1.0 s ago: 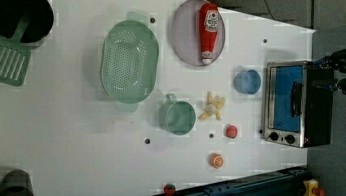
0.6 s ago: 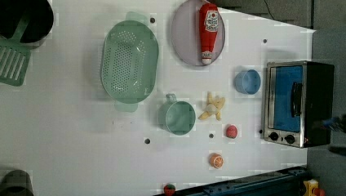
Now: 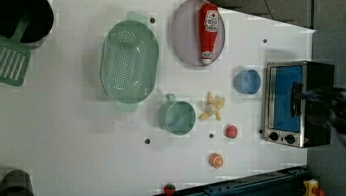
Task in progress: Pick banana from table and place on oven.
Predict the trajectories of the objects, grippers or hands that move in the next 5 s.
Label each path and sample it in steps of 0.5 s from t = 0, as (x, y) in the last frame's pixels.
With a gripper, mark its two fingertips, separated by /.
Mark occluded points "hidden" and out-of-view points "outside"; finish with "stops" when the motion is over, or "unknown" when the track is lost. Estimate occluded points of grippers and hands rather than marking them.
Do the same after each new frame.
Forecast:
peeled toy banana: (213, 107) (213, 107) (213, 107) (213, 107) (215, 105) (228, 108) (293, 96) (317, 100) (323, 110) (325, 115) (324, 110)
robot gripper: (294, 95)/(308, 118) (237, 98)/(251, 116) (222, 99)/(235, 115) (205, 102)/(217, 116) (210, 104)/(215, 110) (222, 106)/(227, 111) (285, 92)/(290, 96) (310, 96)/(314, 100) (316, 107)/(320, 111) (321, 109)/(328, 116) (326, 95)/(338, 110)

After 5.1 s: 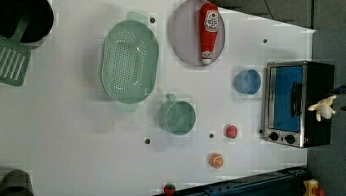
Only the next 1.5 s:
robot gripper: (328, 92)/(340, 108) (340, 88)/(344, 108) (329, 90)/(339, 116) (325, 96)/(336, 125)

